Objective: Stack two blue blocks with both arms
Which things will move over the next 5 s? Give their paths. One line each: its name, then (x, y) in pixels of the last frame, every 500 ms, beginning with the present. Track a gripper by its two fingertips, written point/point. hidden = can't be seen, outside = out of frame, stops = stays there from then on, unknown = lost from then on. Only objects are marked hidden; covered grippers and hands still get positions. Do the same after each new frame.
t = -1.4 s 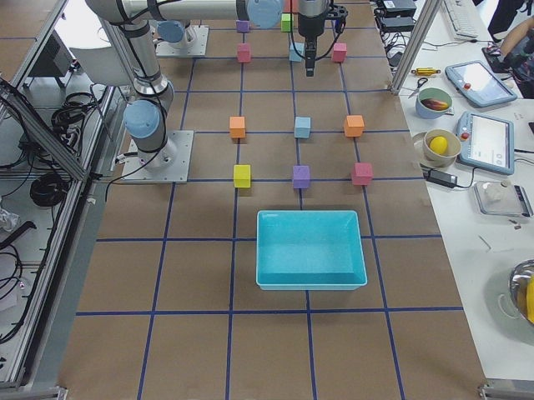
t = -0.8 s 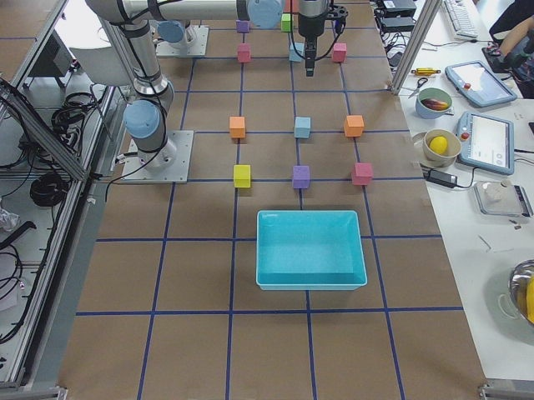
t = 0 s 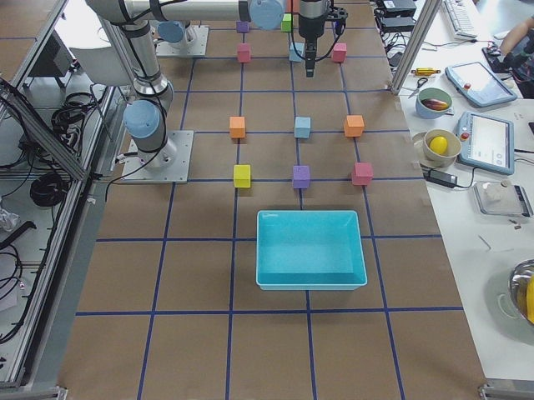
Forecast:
light blue block: (302, 127) (302, 127) (302, 127) (302, 127) (302, 127) (302, 127) (303, 126) (303, 126) (300, 102) (297, 84) (296, 85)
right gripper: (310, 77)/(310, 71) (310, 77)/(310, 71) (308, 85)/(308, 78) (304, 99)/(305, 91) (301, 113)/(302, 104) (302, 118)/(303, 109) (303, 124)/(303, 115) (304, 129)/(304, 121) (300, 105)/(300, 97) (298, 84)/(298, 77) (302, 75)/(301, 68)
left gripper: outside outside outside outside outside outside outside (300, 42)/(300, 35) (298, 49)/(298, 42) (297, 54)/(297, 47) outside

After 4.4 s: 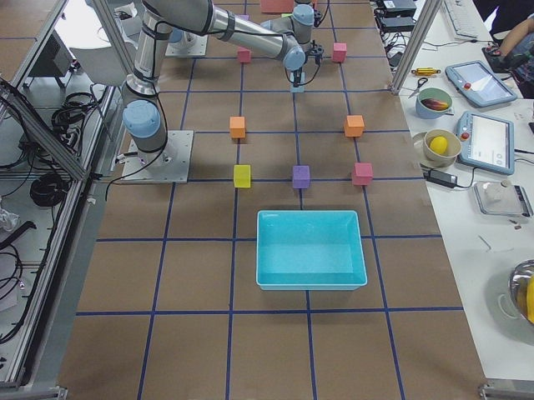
light blue block: hidden hidden hidden (301, 50) (299, 57) (297, 65) (295, 75) stops
right gripper: (297, 86)/(297, 79) (301, 77)/(300, 70) (305, 69)/(304, 61) (308, 60)/(307, 53) (301, 63)/(303, 57) (295, 68)/(298, 62) (299, 75)/(295, 69) (298, 78)/(295, 71) (296, 74)/(295, 66) (295, 69)/(294, 61) (294, 66)/(294, 58)

